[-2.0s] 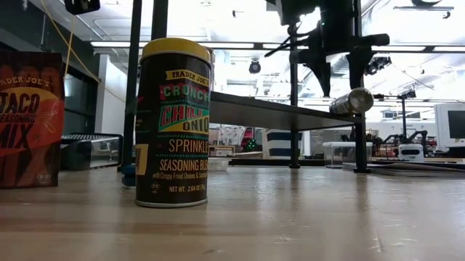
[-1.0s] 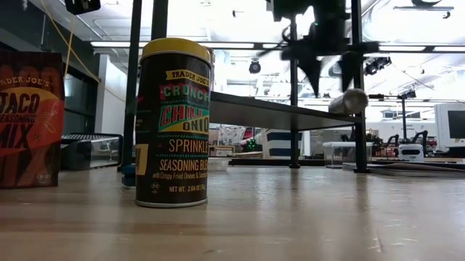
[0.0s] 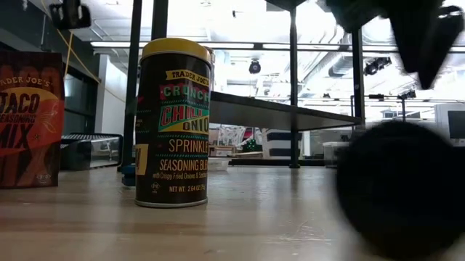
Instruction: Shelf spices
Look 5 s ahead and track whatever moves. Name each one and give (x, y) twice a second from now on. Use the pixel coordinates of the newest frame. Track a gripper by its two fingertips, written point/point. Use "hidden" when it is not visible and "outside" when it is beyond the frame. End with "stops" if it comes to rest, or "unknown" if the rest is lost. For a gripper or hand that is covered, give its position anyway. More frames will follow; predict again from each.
thyme jar with black cap: (403, 190) hidden hidden hidden hidden (343, 169) (367, 170) (349, 169) (354, 170) (362, 170) (357, 169)
robot's left gripper: outside outside outside outside outside (149, 19)/outside (139, 33)/(143, 25) (120, 26)/(120, 26) outside outside outside
robot's right gripper: (401, 89)/(419, 99) outside outside outside outside/(285, 31) (312, 21)/(340, 42) (338, 37)/(363, 46) (300, 34)/(330, 45) (221, 39)/(246, 46) (220, 60)/(238, 60) (196, 42)/(218, 48)

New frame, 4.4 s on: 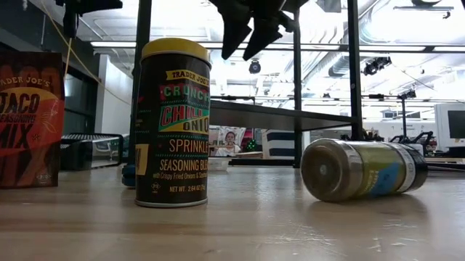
thyme jar with black cap: (363, 170) (358, 169) (353, 169) (347, 169) (359, 169) (353, 169) (356, 169) (354, 169) (352, 169) (358, 169) (349, 169)
glass spice jar with tan lid: hidden hidden hidden hidden hidden (275, 33) (379, 37) (455, 95) (460, 131) stops
robot's left gripper: outside outside outside outside outside outside (111, 4)/(111, 4) (130, 15)/(130, 15) (130, 16)/(130, 16) (125, 28)/(125, 28) (102, 38)/(102, 38)
robot's right gripper: (225, 60)/(244, 60) (194, 40)/(215, 46) (192, 40)/(220, 49) (186, 64)/(215, 69) (180, 70)/(206, 75) (199, 54)/(216, 60) outside (412, 103)/(433, 111) outside/(453, 85) outside (381, 84)/(318, 88)

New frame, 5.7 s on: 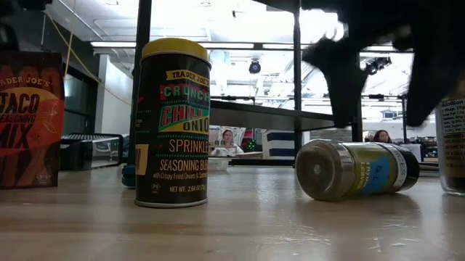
thyme jar with black cap: (357, 170) (361, 159) (318, 83) hidden hidden hidden hidden hidden hidden hidden hidden
robot's left gripper: (14, 12)/(14, 12) outside outside outside outside outside outside outside outside outside outside
robot's right gripper: (387, 148)/(331, 141) (399, 199)/(350, 181) (334, 102)/(314, 102) outside outside outside outside outside outside outside outside

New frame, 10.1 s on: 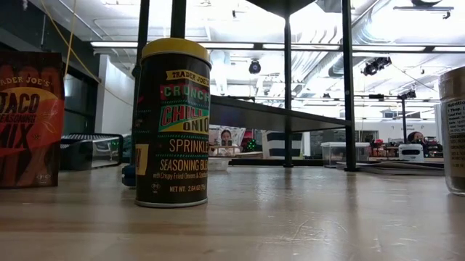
black tiered shelf rack: (244, 81) (244, 81) (244, 81) (244, 81) (244, 81) (244, 81) (239, 82) (228, 84) (215, 85) stops

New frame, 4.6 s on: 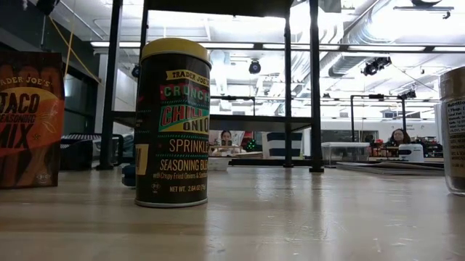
robot's left gripper: outside outside outside outside outside (151, 15)/(151, 5) (145, 52)/(135, 30) (123, 40)/(118, 20) (84, 57)/(80, 32) (78, 55)/(61, 30) (79, 55)/(60, 31)
robot's right gripper: outside outside outside outside outside/(230, 22) (213, 43)/(226, 67) (295, 70)/(301, 77) (388, 95)/(382, 97) (385, 62)/(399, 80) (361, 53)/(368, 75) (356, 48)/(362, 72)

